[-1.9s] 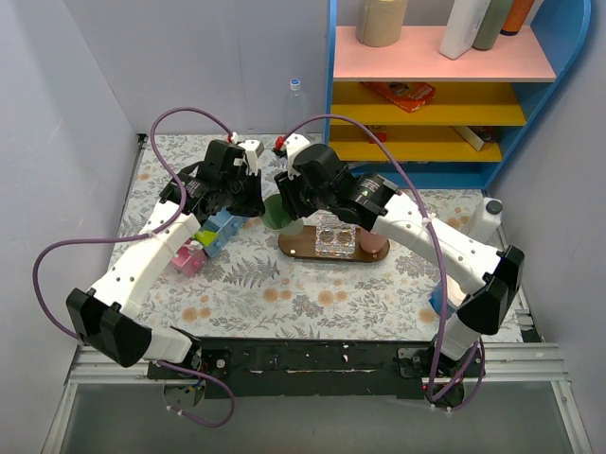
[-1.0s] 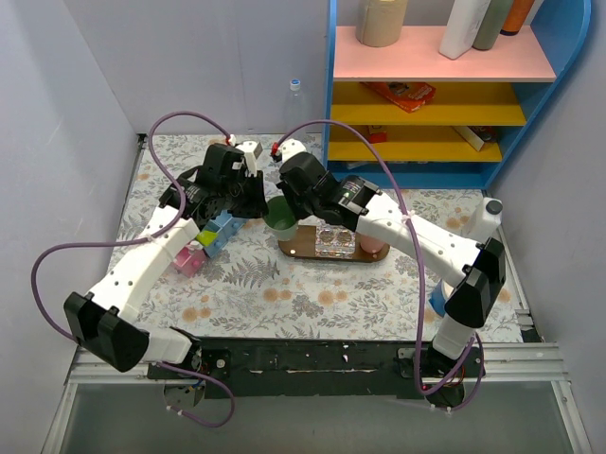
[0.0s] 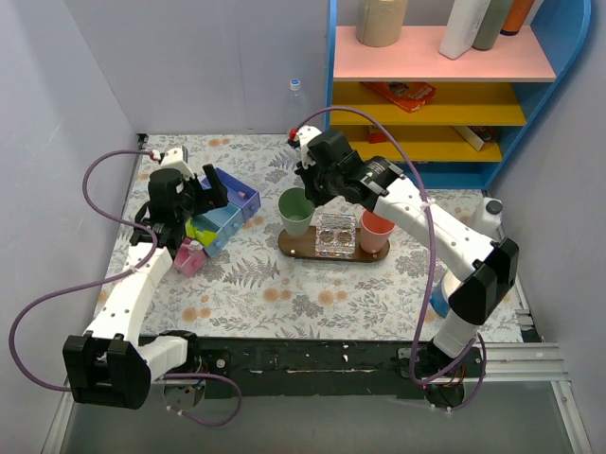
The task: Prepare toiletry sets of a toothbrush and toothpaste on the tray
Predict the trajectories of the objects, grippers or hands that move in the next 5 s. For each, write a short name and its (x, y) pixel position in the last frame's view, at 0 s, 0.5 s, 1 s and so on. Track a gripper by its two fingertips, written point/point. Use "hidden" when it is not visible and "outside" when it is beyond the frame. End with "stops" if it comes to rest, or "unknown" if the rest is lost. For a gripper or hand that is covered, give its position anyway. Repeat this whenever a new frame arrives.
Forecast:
green cup: (296, 211) (295, 218) (293, 220) (294, 223) stops
robot's left gripper: (193, 195)/(226, 187) (183, 198)/(216, 189) (184, 197)/(217, 189) (183, 197)/(217, 188) (183, 197)/(217, 189) (183, 196)/(217, 189) (184, 196)/(218, 189) (185, 197)/(219, 189) (161, 221)/(186, 201) (173, 239)/(188, 225) (183, 235)/(188, 231)
robot's right gripper: (309, 194)/(309, 194) (305, 201)/(305, 201) (303, 202)/(303, 202) (305, 207)/(305, 207) (304, 208)/(304, 208) (299, 211)/(312, 203) (296, 208)/(314, 197) (304, 199)/(321, 189) (339, 198)/(352, 191) (355, 203)/(368, 197) (356, 203)/(368, 197)

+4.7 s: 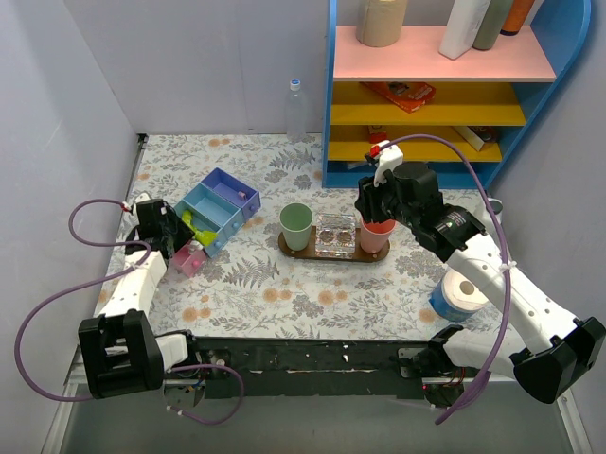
lime green toothpaste tube: (195, 228) (193, 227) (197, 224) (230, 220) (263, 216) (296, 219) (309, 230) (316, 239) (317, 241) (317, 232) (316, 221)
robot's left gripper: (180, 239)/(189, 231) (184, 233)/(186, 231) (179, 224)/(180, 223) (173, 192)/(174, 192) (244, 189)/(245, 189) (282, 225)/(283, 226) (287, 236)/(288, 237) (288, 239)/(288, 241) (284, 227)/(295, 246) (274, 209)/(295, 230) (286, 201)/(297, 213)
robot's right gripper: (356, 203)/(368, 197) (356, 203)/(368, 197) (357, 203)/(368, 197) (357, 196)/(368, 190) (329, 197)/(342, 184) (298, 208)/(306, 191) (294, 233)/(297, 219) (293, 239)/(294, 235) (294, 241)/(294, 241) (306, 223)/(306, 223) (305, 209)/(305, 209)

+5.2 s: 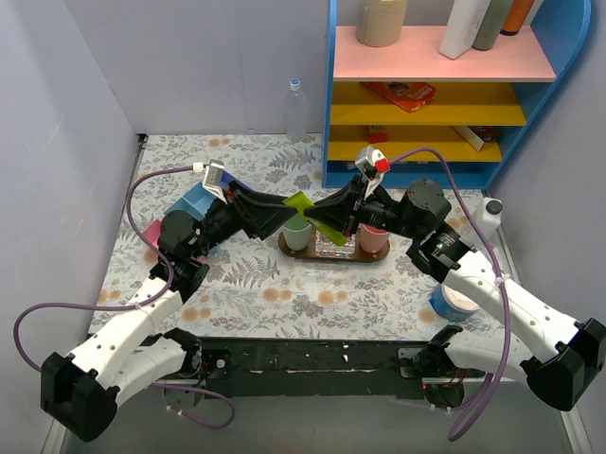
lime green toothpaste tube: (315, 218) (315, 217) (318, 226) (317, 252) (313, 259) (315, 257) (327, 233) (340, 210) (344, 201) (344, 203) (344, 208)
robot's left gripper: (290, 200)/(297, 207) (297, 202)/(298, 205) (299, 207)/(299, 208) (306, 238)/(306, 239) (305, 244)/(305, 245) (305, 244)/(306, 245) (299, 220)/(310, 241) (227, 170)/(257, 174) (218, 180)/(249, 182) stops
robot's right gripper: (306, 207)/(306, 207) (306, 207)/(306, 207) (307, 210)/(309, 207) (312, 223)/(320, 205) (308, 243)/(311, 235) (307, 242)/(308, 239) (318, 225)/(318, 225) (344, 193)/(344, 193) (349, 186)/(349, 186) (346, 190)/(346, 190) (346, 192)/(346, 192)

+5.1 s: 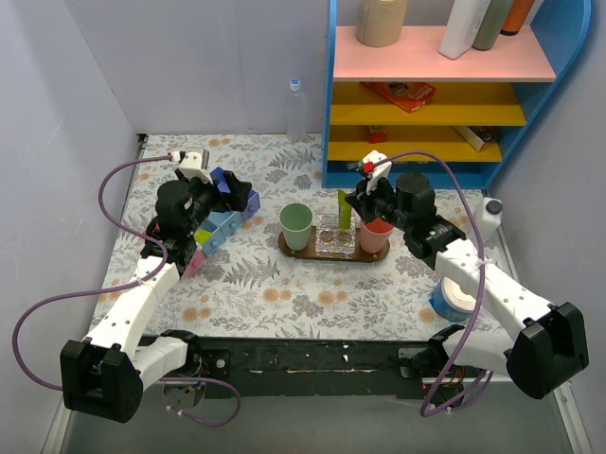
lime green toothpaste tube: (345, 209) (344, 214) (343, 218) stops
robot's left gripper: (218, 180)/(250, 183) (220, 181)/(251, 184) (220, 181)/(252, 185) (221, 181)/(252, 185) (221, 181)/(253, 185) (216, 192)/(247, 189) (199, 215)/(224, 209) (204, 233)/(226, 236) (198, 231)/(215, 233) (198, 234)/(211, 236) (196, 233)/(205, 235)
robot's right gripper: (346, 196)/(346, 196) (345, 204)/(345, 204) (344, 209)/(344, 209) (343, 210)/(343, 210) (342, 215)/(348, 209) (333, 211)/(351, 195) (345, 201)/(365, 185) (351, 208)/(371, 192) stops

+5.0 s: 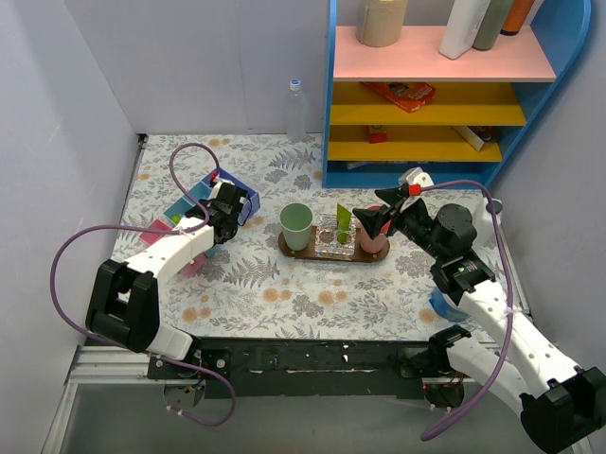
lime green toothpaste tube: (190, 232) (190, 232) (190, 232) (190, 232) (188, 233) (187, 234) (187, 235) (187, 235) (187, 234) (186, 211) (183, 191)
robot's left gripper: (196, 233)/(205, 235) (187, 224)/(198, 222) (192, 223)/(200, 218) (195, 235)/(200, 230) (191, 247)/(197, 240) (187, 244)/(196, 233) (189, 241)/(195, 233) (192, 237)/(193, 235) (193, 238)/(194, 236) (186, 209)/(187, 208) (179, 190)/(180, 188)
robot's right gripper: (354, 208)/(375, 191) (353, 208)/(373, 192) (356, 193)/(377, 177) (365, 168)/(388, 159) (378, 165)/(403, 158) (381, 158)/(406, 151) (384, 163)/(408, 157) (386, 172)/(411, 166) (385, 165)/(409, 159) (383, 153)/(406, 148) (357, 149)/(377, 144)

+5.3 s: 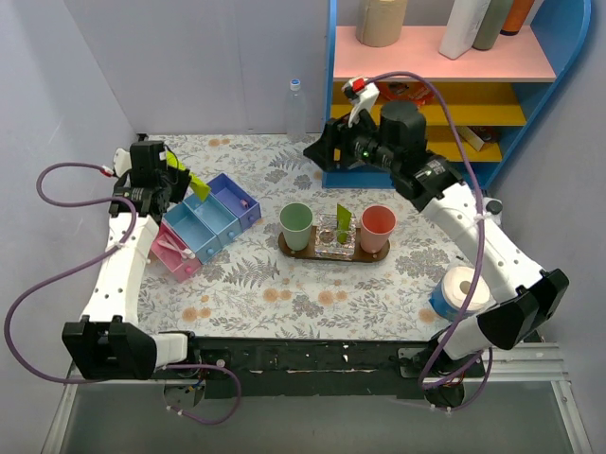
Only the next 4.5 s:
lime green toothpaste tube: (187, 175) (191, 179) (194, 180) (197, 182) (239, 159) (286, 220) (302, 263) (304, 278) (302, 289) (303, 289)
robot's left gripper: (187, 179)/(188, 177) (194, 184)/(195, 182) (203, 189)/(203, 187) (204, 191)/(205, 187) (184, 180)/(204, 158) (224, 164)/(248, 179) (288, 237)/(293, 258) (303, 275)/(302, 294) (309, 291)/(308, 297) (311, 292)/(310, 295)
robot's right gripper: (303, 151)/(321, 141) (236, 206)/(252, 193) (214, 206)/(229, 193) (217, 199)/(217, 199) (259, 181)/(259, 181) (310, 236)/(310, 236) (322, 273)/(322, 273) (321, 289)/(321, 289) (322, 294)/(322, 294) (325, 290)/(329, 284)

